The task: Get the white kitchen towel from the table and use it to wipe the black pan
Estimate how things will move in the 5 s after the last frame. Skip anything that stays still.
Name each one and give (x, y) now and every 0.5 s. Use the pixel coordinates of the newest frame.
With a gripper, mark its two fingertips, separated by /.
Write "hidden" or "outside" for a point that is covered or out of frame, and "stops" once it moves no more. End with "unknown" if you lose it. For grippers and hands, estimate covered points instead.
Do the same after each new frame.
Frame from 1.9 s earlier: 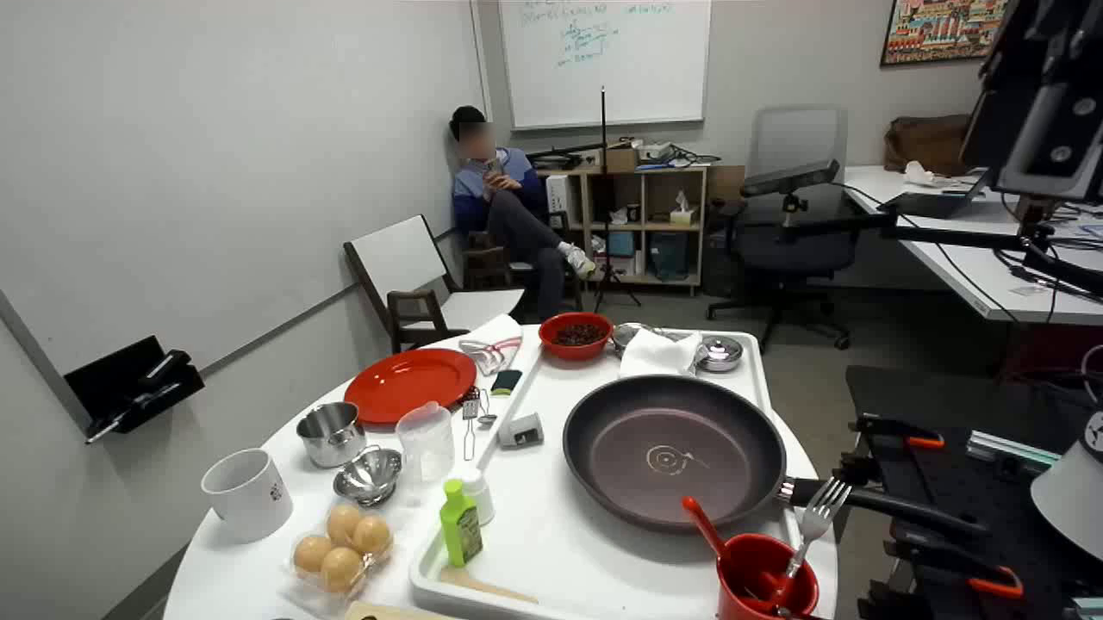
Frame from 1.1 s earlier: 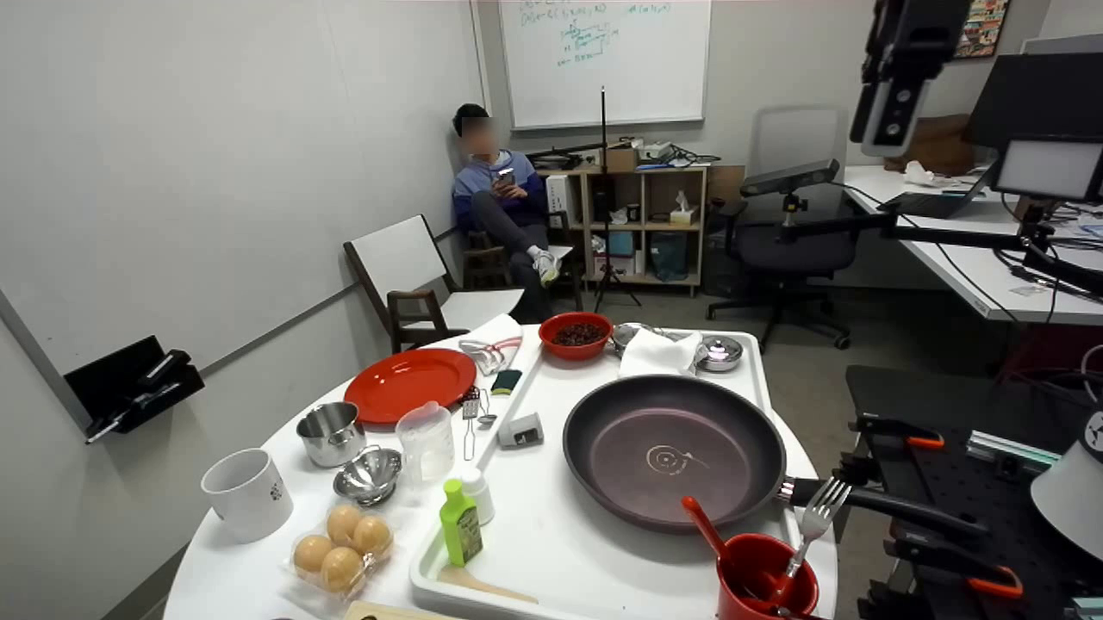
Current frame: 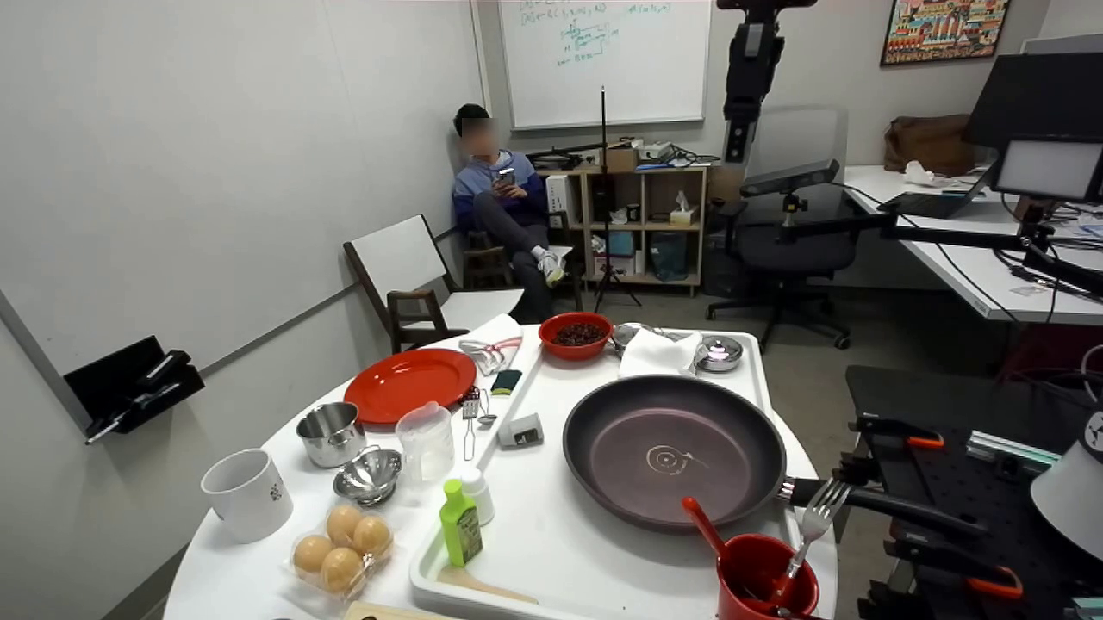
gripper: (738, 143)/(728, 166) (731, 148)/(719, 169) (692, 165)/(671, 181) (677, 190)/(650, 207) (679, 191)/(652, 208) (679, 204)/(657, 222) (675, 239)/(657, 259) (674, 267)/(659, 289) (673, 267)/(657, 291) (674, 270)/(659, 295) (672, 305)/(659, 332)

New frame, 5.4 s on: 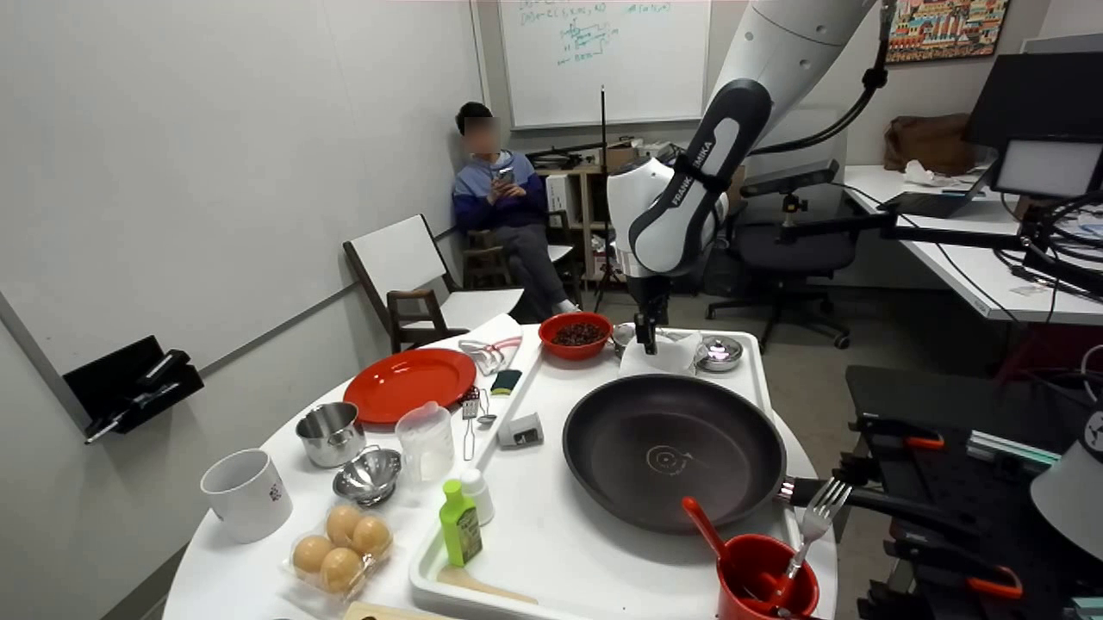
white kitchen towel: (660, 356) (660, 358) (659, 360) (658, 359) (652, 356) (644, 347) (648, 348) (660, 360) (672, 372) (670, 383) (662, 389)
gripper: (663, 323)/(652, 351) (668, 347)/(659, 376) (666, 357)/(661, 376) (664, 361)/(663, 367) (656, 358)/(655, 363) (646, 344)/(644, 350) (644, 324)/(642, 329) (657, 331)/(656, 336) (674, 363)/(675, 369) (673, 378)/(673, 384) (663, 383)/(662, 389)

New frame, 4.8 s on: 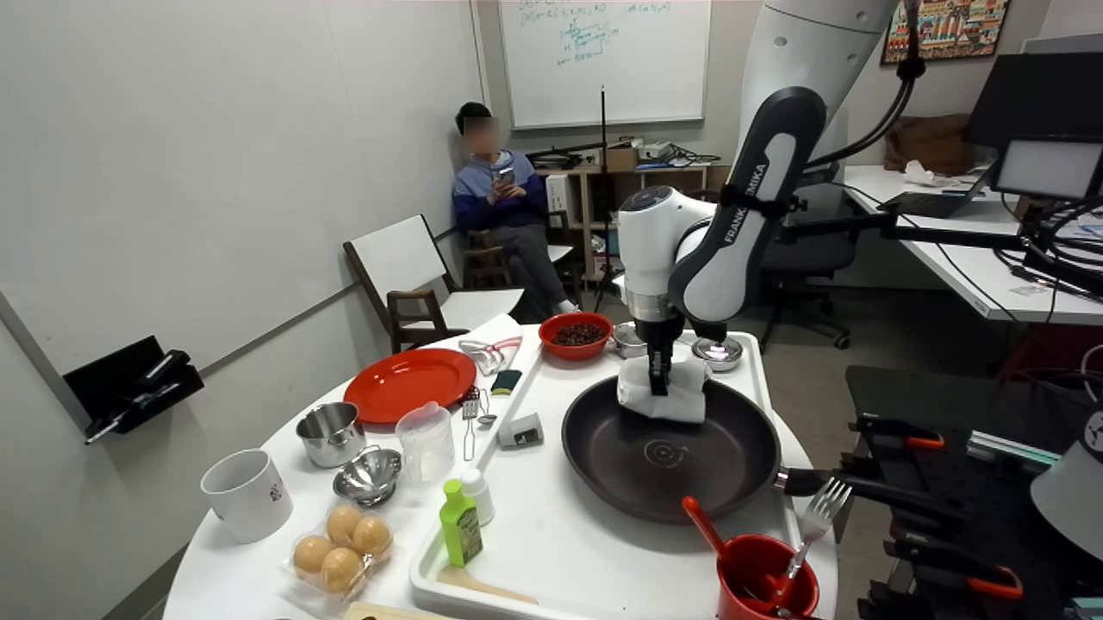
white kitchen towel: (662, 389) (662, 390) (671, 404) (673, 422) (679, 444) (687, 458) (690, 446) (673, 412) (668, 401) (677, 409) (681, 421)
gripper: (664, 382)/(663, 388) (664, 384)/(663, 390) (671, 396)/(671, 403) (669, 415)/(670, 422) (670, 437)/(674, 444) (679, 455)/(684, 463) (682, 438)/(686, 447) (666, 399)/(667, 406) (665, 393)/(667, 400) (673, 403)/(674, 411) (679, 414)/(681, 422)

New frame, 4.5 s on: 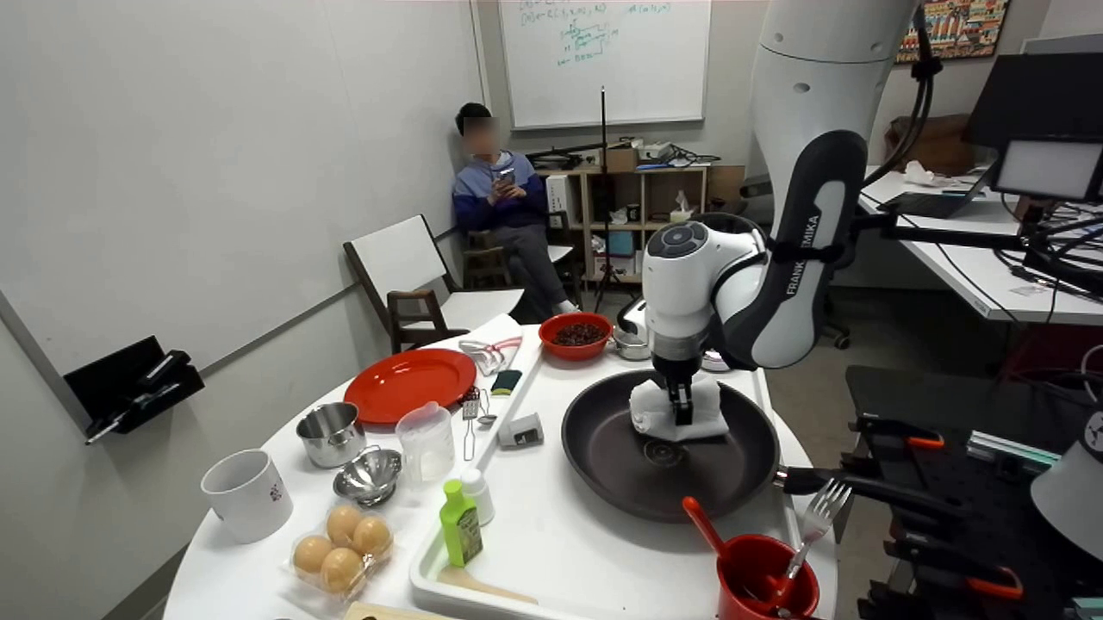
white kitchen towel: (677, 410) (681, 422) (684, 434) (682, 453) (667, 464) (637, 449) (617, 427) (623, 409) (638, 400) (667, 401) (693, 416)
gripper: (673, 404)/(675, 411) (679, 415)/(681, 423) (676, 428)/(679, 436) (672, 446)/(677, 454) (661, 459)/(666, 468) (620, 441)/(624, 449) (609, 418)/(612, 426) (617, 402)/(619, 410) (633, 394)/(635, 401) (662, 393)/(665, 401) (684, 407)/(688, 414)

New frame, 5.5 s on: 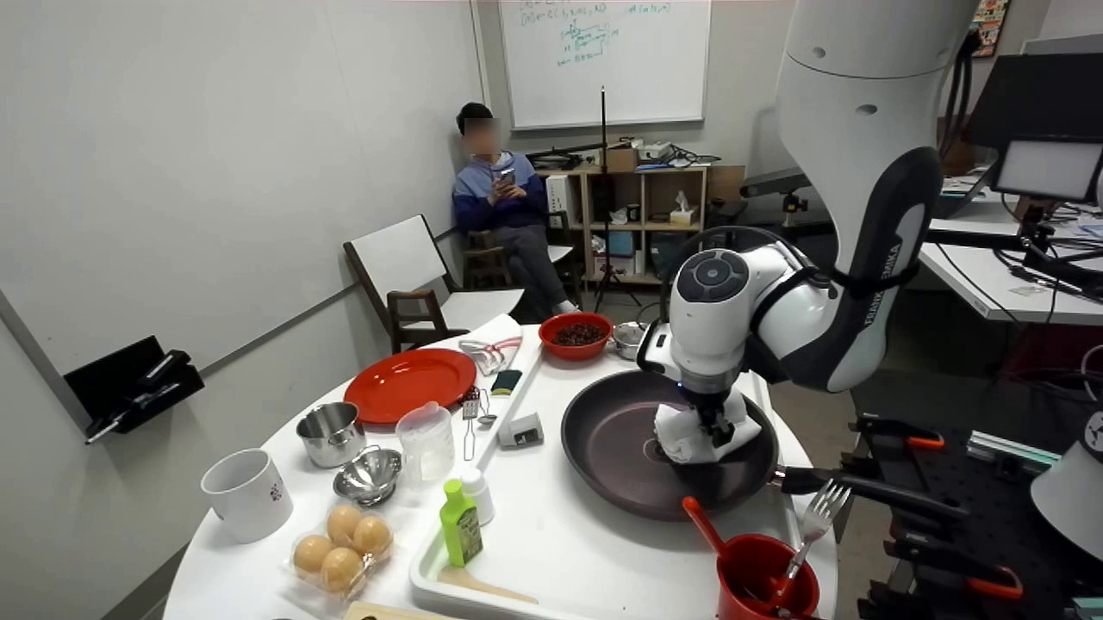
white kitchen towel: (705, 431) (706, 447) (706, 464) (687, 464) (660, 443) (649, 417) (643, 400) (656, 416) (669, 433) (681, 449) (691, 460)
gripper: (695, 420)/(700, 427) (703, 438)/(709, 446) (701, 454)/(708, 463) (675, 458)/(682, 466) (648, 431)/(653, 440) (640, 402)/(643, 409) (638, 391)/(640, 398) (649, 410)/(652, 418) (659, 426)/(664, 433) (670, 438)/(675, 446) (686, 458)/(694, 466)

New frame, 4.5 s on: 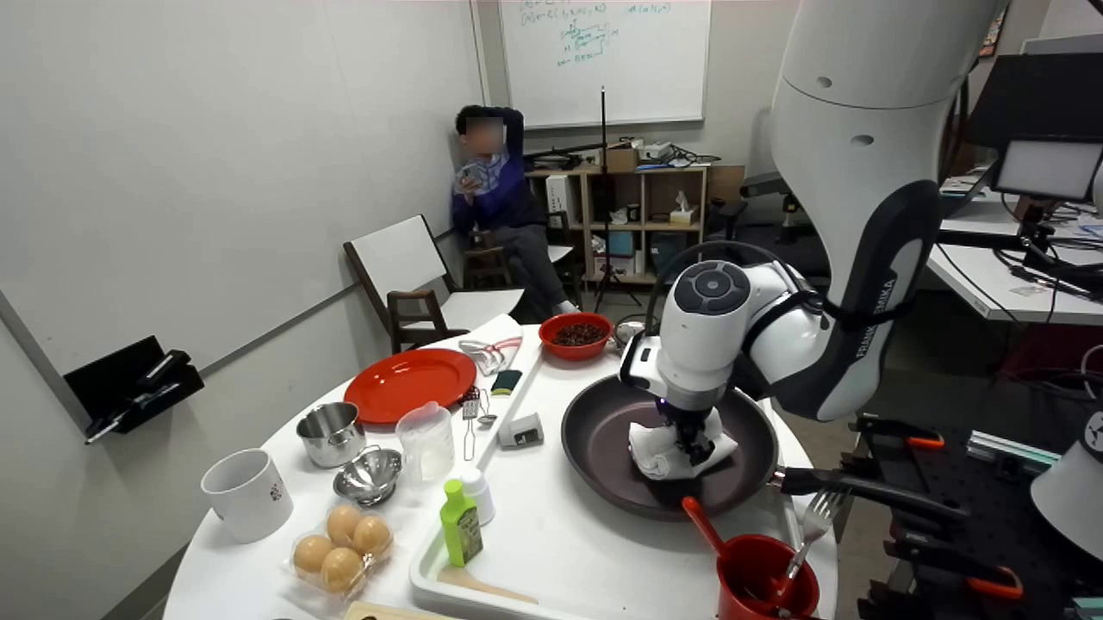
white kitchen towel: (681, 448) (690, 459) (700, 470) (685, 443) (671, 417) (649, 433) (637, 450) (640, 469) (681, 473) (703, 447) (681, 429)
gripper: (669, 437)/(674, 445) (685, 457)/(692, 465) (690, 463)/(698, 471) (672, 430)/(677, 438) (663, 409)/(667, 416) (647, 427)/(649, 435) (632, 446)/(634, 454) (635, 466)/(637, 475) (673, 471)/(678, 479) (694, 440)/(698, 447) (675, 409)/(677, 416)

